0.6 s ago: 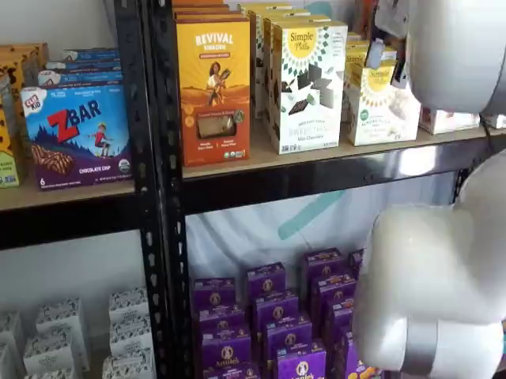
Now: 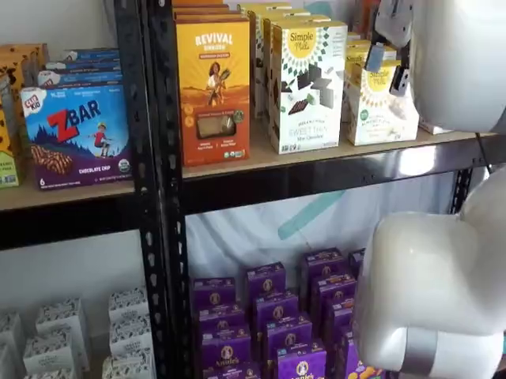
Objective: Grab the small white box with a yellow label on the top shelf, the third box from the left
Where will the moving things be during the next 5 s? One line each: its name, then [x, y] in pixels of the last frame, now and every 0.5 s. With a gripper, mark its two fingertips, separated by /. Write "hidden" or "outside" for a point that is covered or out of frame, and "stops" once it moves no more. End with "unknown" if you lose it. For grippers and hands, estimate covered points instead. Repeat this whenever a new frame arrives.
small white box with yellow label: [384, 103] [384, 103] [384, 103] [384, 103] [384, 103] [384, 103] [384, 103] [385, 103] [386, 102] [387, 102] [395, 105]
robot gripper: [372, 71]/[396, 96] [370, 62]/[393, 89] [369, 54]/[390, 83] [370, 58]/[391, 87] [371, 65]/[393, 92] [373, 70]/[395, 96] [374, 71]/[393, 95] [377, 73]/[393, 94] [379, 75]/[392, 93] [380, 77]/[391, 92] [390, 80]/[400, 95]

